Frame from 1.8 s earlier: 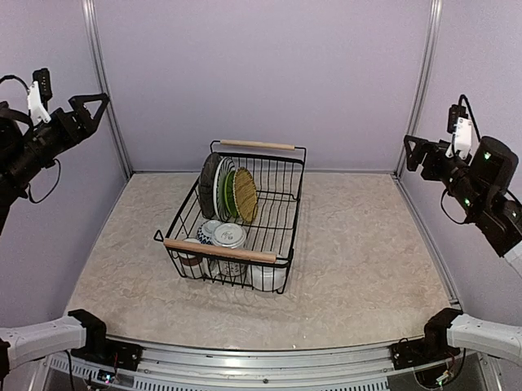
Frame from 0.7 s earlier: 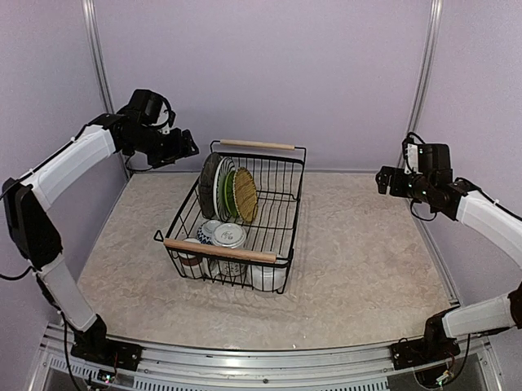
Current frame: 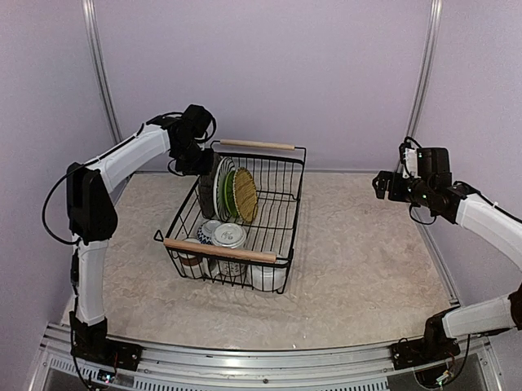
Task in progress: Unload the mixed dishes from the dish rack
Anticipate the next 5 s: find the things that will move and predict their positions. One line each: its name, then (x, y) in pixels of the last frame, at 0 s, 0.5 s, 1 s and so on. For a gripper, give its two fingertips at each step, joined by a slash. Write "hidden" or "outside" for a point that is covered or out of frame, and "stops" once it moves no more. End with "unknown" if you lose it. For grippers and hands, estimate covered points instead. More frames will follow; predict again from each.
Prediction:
gray reindeer plate: (210, 186) (210, 186) (210, 180) (206, 163) (200, 137) (215, 139) (236, 155) (251, 170) (299, 173) (360, 182) (370, 209)
robot's left gripper: (199, 174)/(208, 174) (201, 173)/(205, 174) (203, 167)/(205, 168) (198, 147)/(200, 147) (172, 122)/(173, 122) (187, 136)/(188, 135) (210, 150)/(211, 149) (205, 160)/(210, 152) (182, 157)/(194, 136) (194, 165)/(208, 144) (199, 170)/(214, 149)
robot's right gripper: (374, 182)/(402, 186) (374, 182)/(402, 186) (369, 185)/(398, 189) (358, 188)/(387, 191) (332, 181)/(359, 185) (292, 154)/(307, 172) (264, 155)/(271, 171) (266, 162)/(266, 163) (324, 166)/(325, 168) (390, 185)/(390, 186) (386, 214)/(387, 215)

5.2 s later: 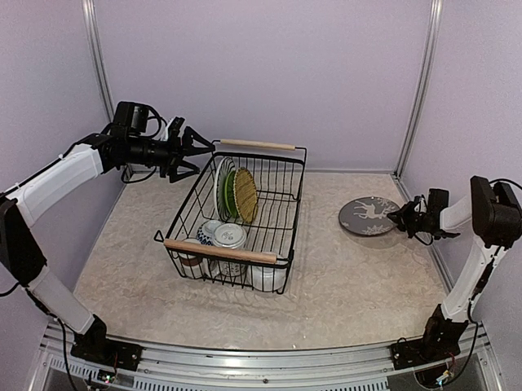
white plate with dark stripes: (225, 189) (225, 189) (225, 189) (225, 189) (225, 189) (224, 189) (223, 189) (223, 189) (220, 180) (197, 146) (221, 152)
robot's left gripper: (199, 170)/(214, 148) (200, 170)/(215, 149) (204, 177)/(220, 156) (212, 173)/(234, 165) (210, 169)/(230, 170) (211, 168)/(222, 169) (215, 174)/(219, 174) (216, 174)/(219, 175) (217, 165)/(220, 166) (187, 127)/(190, 127) (187, 149)/(189, 147)
robot's right gripper: (389, 215)/(390, 216) (392, 213)/(402, 226) (387, 215)/(405, 225) (353, 223)/(374, 227) (366, 222)/(392, 225) (386, 210)/(417, 215) (381, 212)/(411, 216) (379, 212)/(409, 216) (377, 214)/(407, 218) (364, 199)/(390, 204) (315, 177)/(335, 185)

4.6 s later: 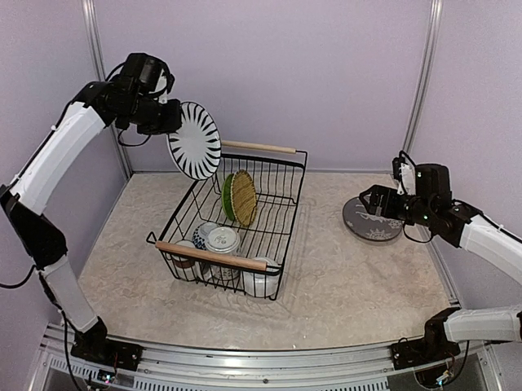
white plate with dark stripes: (194, 141) (225, 154) (255, 168) (274, 175) (294, 167) (345, 172) (383, 196) (379, 210) (377, 212) (379, 215) (379, 217)
robot's left gripper: (178, 125)/(181, 125) (192, 150)/(194, 148) (234, 152)/(236, 151) (254, 158)/(256, 157) (246, 153)/(257, 142) (189, 139)/(212, 128) (175, 153)/(201, 148) (179, 157)/(204, 151) (182, 159)/(205, 153) stops
robot's right gripper: (360, 196)/(386, 202) (310, 174)/(329, 182) (290, 169)/(303, 181) (294, 169)/(298, 177) (298, 174)/(299, 176) (373, 166)/(375, 168) (403, 202)/(404, 204) (394, 207)/(395, 209) (390, 210)/(390, 212) (389, 213)/(399, 225) (391, 219)/(411, 231)

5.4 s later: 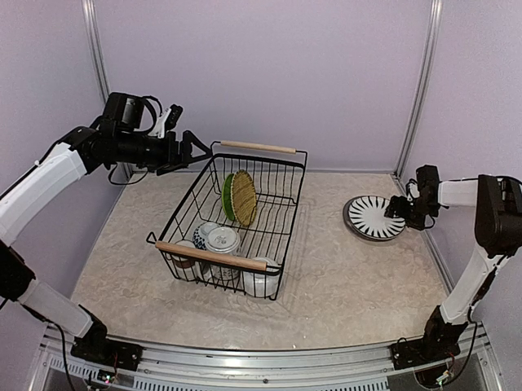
woven bamboo plate: (243, 198) (243, 198) (243, 198) (243, 198) (243, 198) (244, 198) (244, 196) (242, 167) (251, 157) (280, 170) (285, 171)
robot's left gripper: (189, 163)/(211, 154) (199, 172)/(223, 166) (223, 186)/(249, 186) (228, 182)/(255, 182) (230, 195)/(243, 195) (235, 189)/(238, 189) (235, 187)/(236, 187) (235, 152)/(236, 152) (231, 153)/(232, 152) (256, 162)/(257, 162) (256, 167)/(261, 163)
robot's right gripper: (385, 214)/(406, 223) (386, 216)/(410, 225) (383, 211)/(409, 218) (390, 203)/(416, 210) (389, 199)/(415, 205) (387, 200)/(411, 207) (384, 201)/(408, 209) (376, 201)/(397, 211) (339, 187)/(353, 201) (304, 171)/(311, 183) (306, 170)/(306, 170)

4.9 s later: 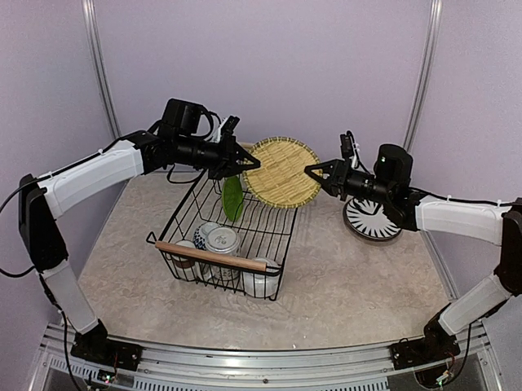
woven bamboo plate: (282, 173) (293, 167) (375, 170) (378, 207) (378, 216) stops
robot's left gripper: (258, 166)/(259, 165) (223, 163)/(242, 147) (172, 155)/(196, 145) (171, 159)/(194, 149) (175, 163)/(197, 151) (177, 166)/(199, 154) (179, 167)/(201, 155) (193, 179)/(215, 170) (213, 185)/(240, 186) (216, 186)/(243, 188) (216, 192)/(232, 195)
robot's right gripper: (306, 170)/(307, 172) (318, 164)/(318, 164) (396, 175)/(397, 176) (397, 210)/(397, 211) (397, 216)/(397, 217) (395, 210)/(402, 219) (394, 212)/(410, 224) (386, 205)/(406, 216) (383, 207)/(406, 215) (393, 210)/(421, 218) (405, 194)/(434, 204)

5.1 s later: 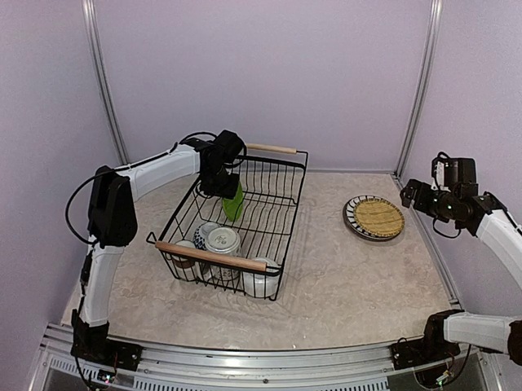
green plate: (232, 197) (233, 197) (233, 197) (236, 199) (236, 169) (223, 161) (226, 165) (229, 168) (233, 173) (294, 158) (377, 174)
robot's left gripper: (218, 194)/(231, 196) (225, 188)/(230, 189) (225, 188)/(227, 188) (230, 188)/(231, 189) (226, 160)/(228, 161) (205, 147)/(206, 146) (205, 155)/(206, 154) (212, 158)/(213, 158) (210, 161)/(219, 159) (197, 159)/(221, 154) (197, 159)/(222, 155)
robot's right gripper: (401, 193)/(429, 204) (395, 192)/(422, 203) (395, 191)/(421, 203) (393, 195)/(418, 207) (386, 200)/(410, 212) (343, 179)/(367, 188) (259, 173)/(279, 180) (245, 172)/(251, 177) (248, 170)/(248, 170) (300, 160)/(301, 160) (392, 175)/(392, 176)

